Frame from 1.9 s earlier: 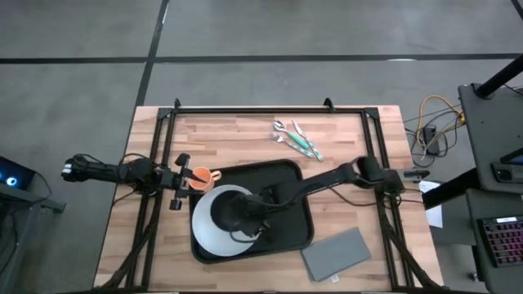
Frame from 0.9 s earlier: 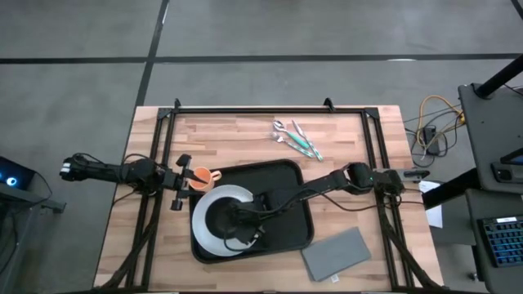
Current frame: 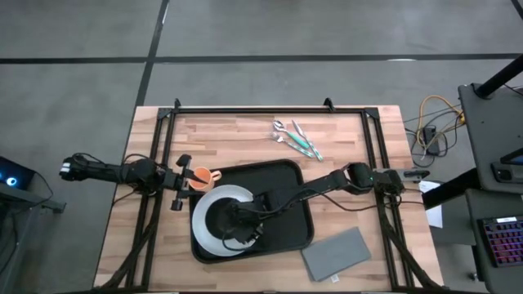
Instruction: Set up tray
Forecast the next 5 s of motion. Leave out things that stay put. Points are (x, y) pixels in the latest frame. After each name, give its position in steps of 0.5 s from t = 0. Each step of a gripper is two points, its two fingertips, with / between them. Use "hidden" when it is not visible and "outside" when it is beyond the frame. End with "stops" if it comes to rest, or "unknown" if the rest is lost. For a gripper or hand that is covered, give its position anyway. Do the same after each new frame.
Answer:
robot's right gripper: (240, 235)/(236, 231) (243, 237)/(236, 229) (247, 235)/(239, 227) (252, 227)/(245, 218) (255, 225)/(248, 216) (258, 217)/(252, 208) (270, 216)/(265, 207) (282, 209)/(277, 200) (297, 207)/(292, 197) (311, 209)/(308, 200) (324, 227)/(320, 218)

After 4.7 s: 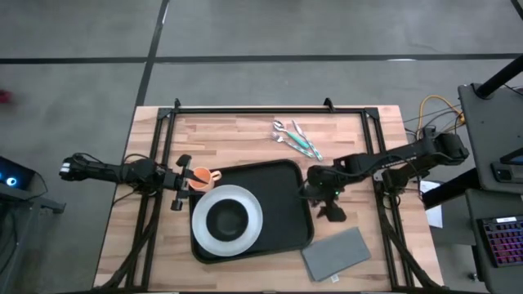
gray folded napkin: (336, 254) (336, 254) (336, 254) (336, 254) (339, 256) (335, 262) (319, 261) (300, 250) (288, 234) (286, 217) (285, 205)
robot's right gripper: (317, 218)/(313, 209) (327, 231)/(323, 223) (327, 241)/(323, 232) (329, 250)/(325, 243) (330, 246)/(329, 245) (329, 255)/(329, 255) (320, 256)/(320, 256) (292, 239)/(292, 239) (285, 225)/(285, 225) (280, 203)/(280, 203) (277, 193)/(277, 193)

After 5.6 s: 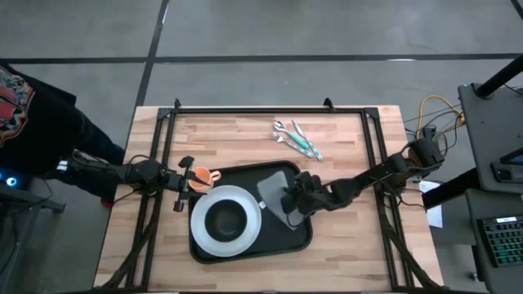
robot's right gripper: (285, 188)/(285, 188) (287, 192)/(287, 192) (290, 201)/(290, 201) (298, 200)/(298, 200) (294, 199)/(294, 199) (292, 199)/(292, 199) (292, 201)/(294, 200) (289, 200)/(297, 197) (291, 198)/(299, 194) (289, 185)/(296, 180) (290, 163)/(298, 159)

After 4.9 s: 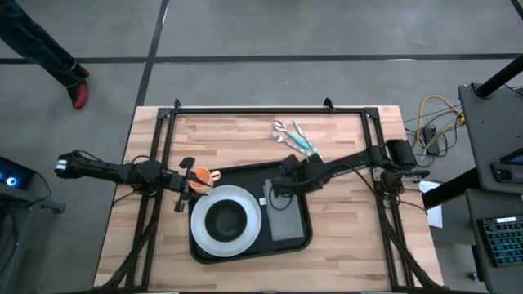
robot's right gripper: (290, 170)/(297, 165) (295, 146)/(302, 141) (312, 137)/(320, 133) (303, 140)/(309, 135) (300, 144)/(305, 139) (298, 146)/(301, 141) (294, 151)/(297, 145) (293, 152)/(295, 148) (293, 154)/(295, 151) (293, 154)/(294, 151) (295, 147)/(297, 145)

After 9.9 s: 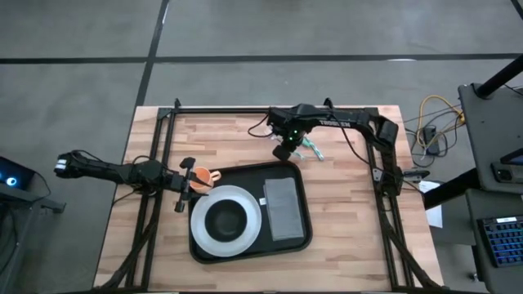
teal-handled fork: (287, 144) (283, 157) (279, 167) (277, 178) (276, 204) (281, 209) stops
robot's right gripper: (288, 149)/(289, 149) (284, 161)/(285, 161) (282, 172)/(282, 172) (278, 184)/(278, 183) (280, 209)/(280, 209) (281, 216)/(282, 216) stops

